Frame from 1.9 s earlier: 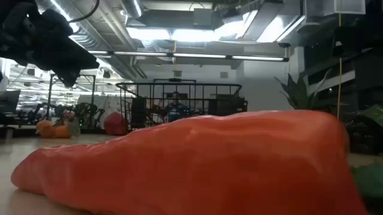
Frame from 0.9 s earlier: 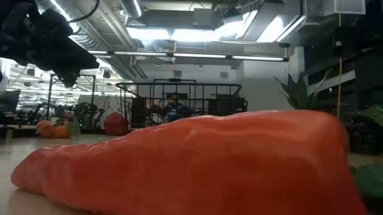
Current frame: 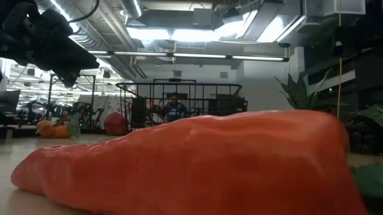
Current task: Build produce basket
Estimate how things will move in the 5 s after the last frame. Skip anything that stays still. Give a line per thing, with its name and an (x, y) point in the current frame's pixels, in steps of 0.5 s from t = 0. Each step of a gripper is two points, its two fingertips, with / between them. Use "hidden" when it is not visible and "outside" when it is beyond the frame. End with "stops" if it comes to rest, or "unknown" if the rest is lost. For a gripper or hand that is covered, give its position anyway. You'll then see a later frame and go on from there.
robot's left gripper: (97, 63)/(95, 59) (97, 63)/(95, 59) (97, 63)/(95, 59) (97, 63)/(95, 59) (97, 63)/(95, 59) (97, 63)/(95, 59) (97, 63)/(95, 60) (100, 64)/(98, 62) (102, 65)/(101, 63) stops
robot's right gripper: (349, 27)/(328, 33) (349, 27)/(328, 33) (349, 27)/(328, 33) (349, 26)/(328, 33) (349, 19)/(328, 35) (356, 17)/(335, 37) (330, 26)/(317, 43) (326, 31)/(314, 45) (331, 40)/(317, 54) outside outside/(321, 2)

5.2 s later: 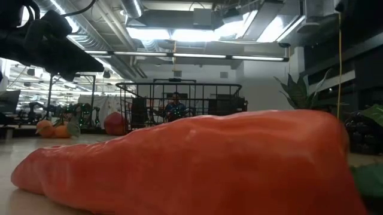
dark grape bunch: (365, 131) (365, 131) (365, 131) (365, 131) (365, 131) (362, 129) (338, 111) (305, 87) (276, 56) (249, 27) (224, 21)
robot's right gripper: (349, 23)/(340, 33) (343, 81)/(334, 81) (344, 106)/(336, 105) (344, 119)/(335, 116) (341, 122)/(336, 118) (329, 114)/(329, 114) (311, 69)/(311, 69) (288, 33)/(288, 33) (268, 13)/(268, 13) outside outside

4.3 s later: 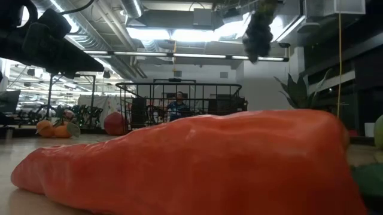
dark grape bunch: (259, 30) (234, 23) (209, 17) (191, 15) (187, 18) (186, 26) (190, 32) (191, 31) (191, 29) hidden hidden

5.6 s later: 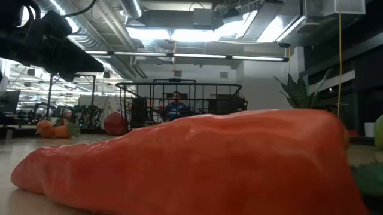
robot's right gripper: outside outside outside outside outside outside outside (335, 53)/(333, 54) (324, 81)/(323, 81) stops

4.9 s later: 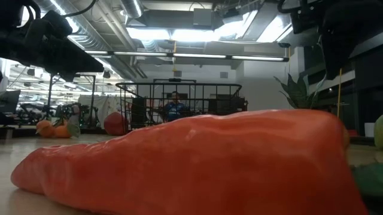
robot's right gripper: (324, 81)/(323, 82) (324, 81)/(323, 82) (313, 80)/(311, 80) (308, 95)/(301, 93) (307, 126)/(287, 121) (314, 147)/(293, 142) (325, 142)/(314, 139) (296, 99)/(288, 94) (259, 44)/(256, 39) outside (179, 18)/(181, 22)

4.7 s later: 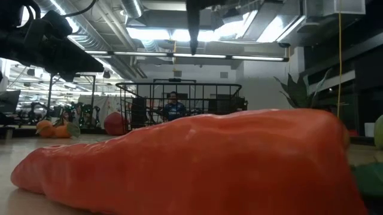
robot's right gripper: (185, 6)/(187, 9) (176, 26)/(178, 31) (171, 31)/(175, 38) (176, 41)/(184, 44) (210, 33)/(217, 35) (242, 7)/(246, 19) (289, 55)/(292, 59) (332, 82)/(329, 87) outside outside outside

